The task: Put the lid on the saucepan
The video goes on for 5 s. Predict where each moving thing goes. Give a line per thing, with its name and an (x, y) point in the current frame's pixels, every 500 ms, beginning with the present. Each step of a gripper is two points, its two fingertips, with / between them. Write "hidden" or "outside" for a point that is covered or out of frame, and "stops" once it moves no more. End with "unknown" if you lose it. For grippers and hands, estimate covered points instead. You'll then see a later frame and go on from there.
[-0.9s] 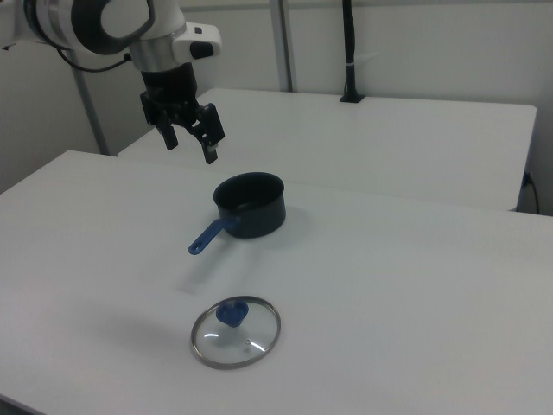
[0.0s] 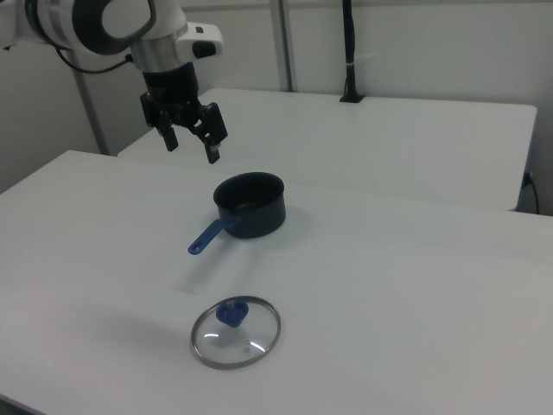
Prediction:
glass lid with blue knob: (236, 331) (236, 331) (237, 331) (238, 331) (237, 315) (234, 281) (238, 240) (246, 195) (248, 183) stops
gripper: (214, 161)/(177, 150) (240, 225)/(194, 226) (259, 294)/(213, 296) (259, 319)/(215, 320) (252, 320)/(221, 321) (244, 297)/(211, 298) (252, 224)/(222, 222) (251, 192)/(229, 187) (247, 183)/(232, 173) (243, 181)/(233, 167) (246, 182)/(238, 167)

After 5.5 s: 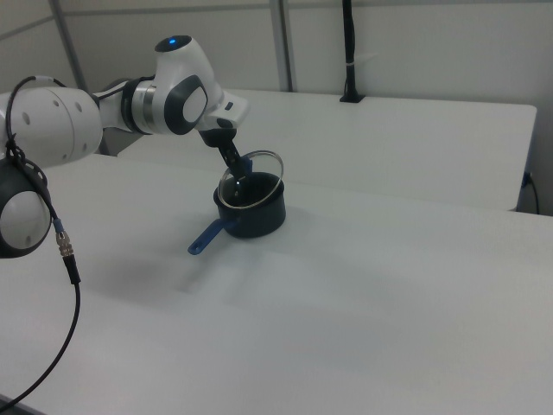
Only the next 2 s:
gripper: (246, 183)/(238, 168) (242, 187)/(235, 172) (242, 191)/(232, 169) (232, 167)/(221, 145) (201, 153)/(187, 133)

